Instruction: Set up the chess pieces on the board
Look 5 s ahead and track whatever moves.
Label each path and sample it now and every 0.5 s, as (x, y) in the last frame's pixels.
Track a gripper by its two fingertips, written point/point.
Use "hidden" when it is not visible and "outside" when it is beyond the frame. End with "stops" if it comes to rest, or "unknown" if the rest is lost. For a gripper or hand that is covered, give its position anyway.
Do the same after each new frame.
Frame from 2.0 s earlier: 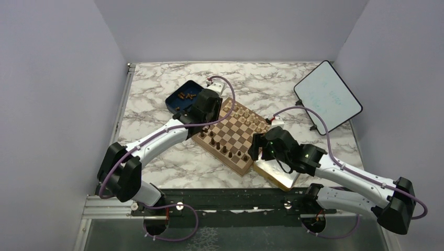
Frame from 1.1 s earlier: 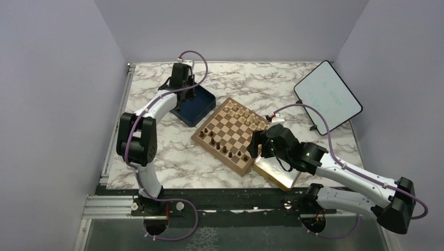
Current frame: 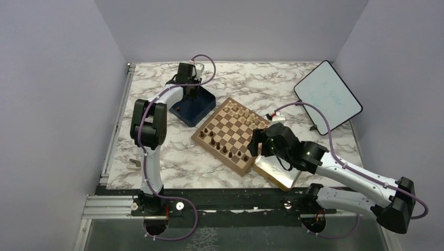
robot's left gripper: (193, 93)/(196, 95) (193, 94)/(197, 95) (194, 96)/(198, 98) (193, 97)/(197, 99) (191, 94)/(195, 97) (188, 90)/(191, 94) (192, 91)/(194, 96) (192, 95)/(193, 102) (191, 98)/(192, 104) stops

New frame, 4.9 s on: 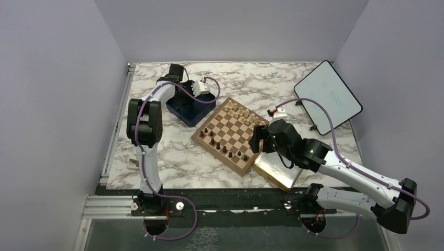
robot's left gripper: (192, 101)/(192, 103) (186, 101)/(187, 105) (182, 103)/(183, 107) (184, 104)/(184, 106) (187, 106)/(187, 106) (188, 103)/(189, 104) (193, 97)/(194, 101) (196, 95)/(196, 100) (195, 98)/(195, 103) (196, 96)/(195, 100) (194, 99)/(194, 103)

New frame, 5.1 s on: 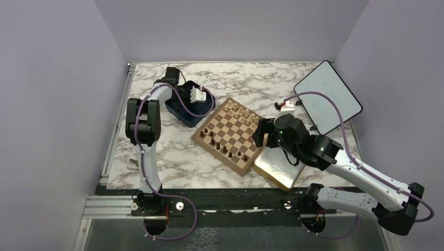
robot's left gripper: (193, 101)/(193, 105) (193, 102)/(193, 106) (194, 101)/(195, 106) (196, 102)/(197, 104) (195, 101)/(196, 103) (186, 95)/(195, 107) (182, 88)/(192, 96) (191, 89)/(198, 92) (196, 94)/(203, 93) (193, 98)/(201, 97) (194, 100)/(200, 100)

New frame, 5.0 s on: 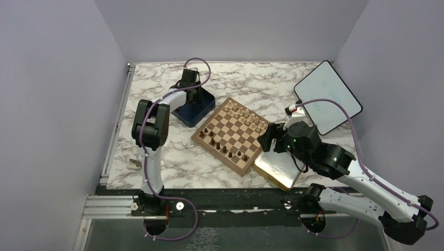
dark chess pawn: hidden hidden hidden (196, 101) (197, 101) hidden (221, 107) hidden hidden hidden hidden
robot's left gripper: (194, 100)/(200, 100) (195, 100)/(199, 100) (194, 98)/(198, 98) (193, 95)/(197, 96) (203, 100)/(206, 99) (211, 105)/(213, 104) (220, 107)/(221, 106) (222, 108)/(224, 107) stops
robot's right gripper: (259, 137)/(275, 135) (259, 137)/(275, 135) (257, 139)/(274, 137) (254, 137)/(270, 135) (244, 129)/(258, 128) (226, 120)/(236, 115) (218, 114)/(227, 109) (221, 110)/(223, 109) stops

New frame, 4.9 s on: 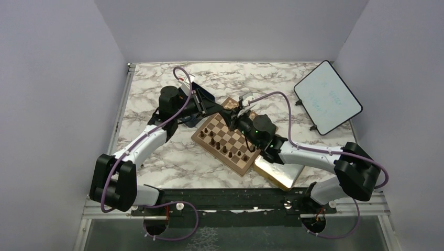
robot's left gripper: (222, 109)/(224, 108) (221, 114)/(227, 110) (196, 97)/(209, 94) (169, 104)/(188, 101) (162, 115)/(181, 112) stops
robot's right gripper: (222, 109)/(222, 109) (229, 117)/(230, 116) (238, 130)/(238, 130) (238, 138)/(238, 138) (237, 143)/(237, 143) (236, 146)/(237, 145) (235, 146)/(235, 146) (234, 147)/(235, 147) stops

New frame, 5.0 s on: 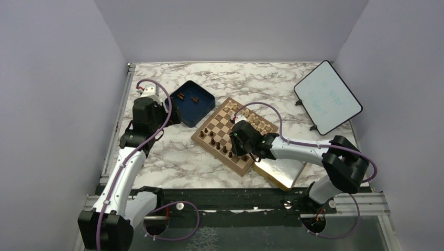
robot's left gripper: (160, 115)/(179, 112) (160, 115)/(179, 112) (159, 117)/(179, 113) (164, 118)/(181, 114) (174, 93)/(186, 89) (184, 97)/(191, 93) (191, 99)/(197, 95) (192, 102)/(197, 98) (192, 101)/(195, 99) stops
robot's right gripper: (232, 150)/(235, 148) (232, 150)/(236, 148) (233, 146)/(237, 145) (235, 138)/(244, 134) (242, 139)/(250, 135) (243, 137)/(251, 134) (243, 137)/(251, 134) (244, 136)/(252, 132) (246, 136)/(254, 133) stops

